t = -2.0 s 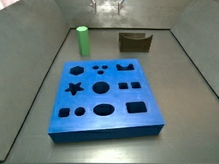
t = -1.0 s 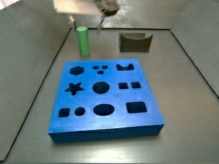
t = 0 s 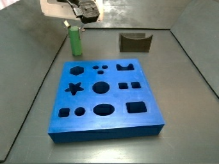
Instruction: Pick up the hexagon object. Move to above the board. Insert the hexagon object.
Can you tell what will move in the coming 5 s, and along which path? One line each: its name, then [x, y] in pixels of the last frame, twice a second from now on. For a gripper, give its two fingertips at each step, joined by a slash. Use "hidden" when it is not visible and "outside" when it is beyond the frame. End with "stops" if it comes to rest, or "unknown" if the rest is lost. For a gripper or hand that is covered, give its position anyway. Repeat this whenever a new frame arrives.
green hexagonal peg: [75, 41] [76, 40] [78, 39] [79, 34] [79, 20] [79, 7] [78, 1] hidden hidden hidden hidden
gripper: [83, 39]/[70, 38] [82, 37]/[73, 36] [83, 36]/[74, 35] [85, 31]/[75, 31] [85, 18]/[75, 17] [85, 0]/[73, 0] outside outside outside outside outside

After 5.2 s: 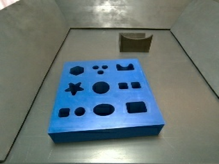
green hexagonal peg: hidden hidden hidden hidden hidden [98, 0] [95, 15] [91, 34] [84, 49] [79, 56] [78, 59]
gripper: outside outside outside outside outside outside outside [98, 25]/[81, 24] [90, 50]/[76, 49] [81, 51]/[67, 50] [85, 57]/[71, 57]

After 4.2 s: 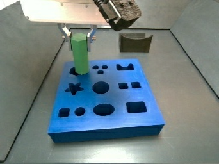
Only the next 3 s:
green hexagonal peg: [80, 54] [79, 57] [77, 60] [76, 64] [77, 67] [78, 69] [77, 69]
gripper: [89, 50]/[74, 50] [81, 52]/[67, 51] [85, 59]/[71, 58] [84, 60]/[71, 59] [86, 62]/[73, 62] [84, 68]/[71, 68] [84, 68]/[71, 68]

